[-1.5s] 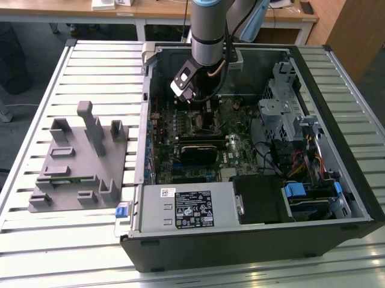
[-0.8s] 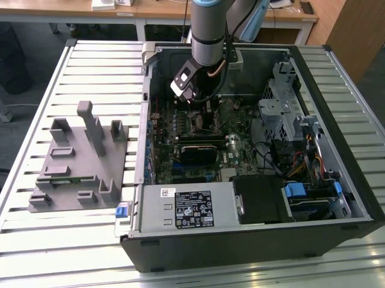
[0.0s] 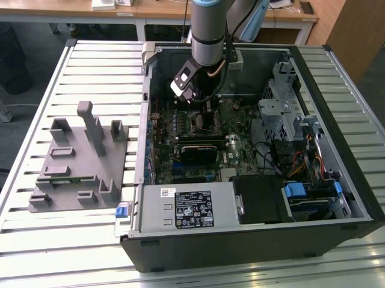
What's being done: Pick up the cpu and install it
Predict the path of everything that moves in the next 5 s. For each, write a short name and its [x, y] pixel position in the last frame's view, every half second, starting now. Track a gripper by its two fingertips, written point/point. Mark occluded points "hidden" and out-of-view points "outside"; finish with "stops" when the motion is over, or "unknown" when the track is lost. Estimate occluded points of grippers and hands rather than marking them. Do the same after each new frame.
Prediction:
robot gripper: [206, 129]/[207, 116] [206, 127]/[207, 116] [205, 124]/[207, 116] [205, 122]/[207, 115] [205, 120]/[206, 115] [205, 118]/[206, 114] [205, 116]/[207, 112] [206, 115]/[207, 111] [206, 113]/[207, 110] [206, 112]/[207, 108] [207, 110]/[208, 107]

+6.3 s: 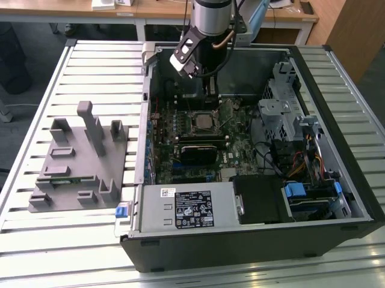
robot gripper: [208, 106]/[209, 103] [210, 106]/[211, 102] [212, 106]/[213, 102] [214, 105]/[215, 102] [216, 105]/[217, 101] [219, 105]/[220, 101] [223, 104]/[224, 101] [225, 105]/[226, 101] [227, 105]/[228, 101] stops

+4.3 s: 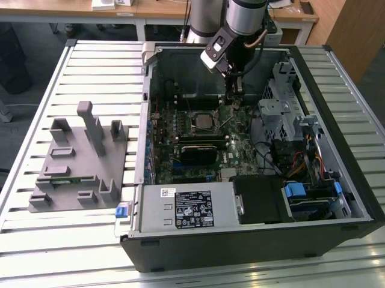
robot gripper: [229, 105]/[230, 101] [230, 105]/[231, 102] [231, 106]/[232, 102] [232, 106]/[233, 102] [233, 106]/[234, 102] [234, 106]/[235, 102] [235, 105]/[236, 102] [237, 105]/[238, 101] [239, 104]/[240, 101] [238, 106]/[239, 102] [238, 108]/[239, 104]

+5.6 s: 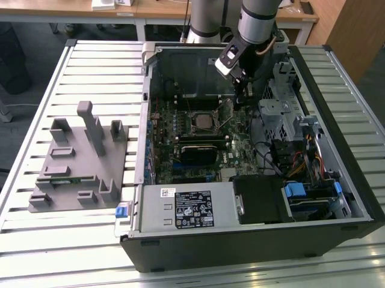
metal CPU socket retention plate: [226, 113] [224, 112] [223, 112] [222, 112] [219, 112] [215, 112] [207, 117] [204, 120] stops
robot gripper: [237, 110]/[238, 106] [235, 109]/[236, 105] [233, 108]/[234, 104] [230, 107]/[232, 103] [226, 107]/[228, 104] [223, 108]/[224, 104] [221, 108]/[222, 105] [217, 110]/[218, 106] [212, 110]/[213, 107] [207, 111]/[208, 108] [204, 113]/[205, 109]

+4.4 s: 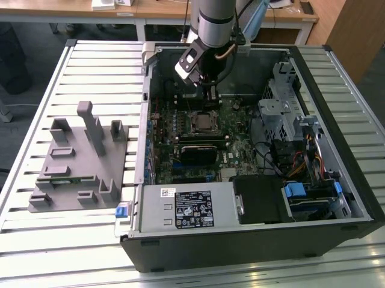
robot gripper: [208, 111]/[209, 107] [205, 112]/[206, 109] [202, 114]/[203, 110] [199, 115]/[200, 111] [199, 116]/[200, 112] [198, 117]/[200, 114] [198, 119]/[199, 115] stops

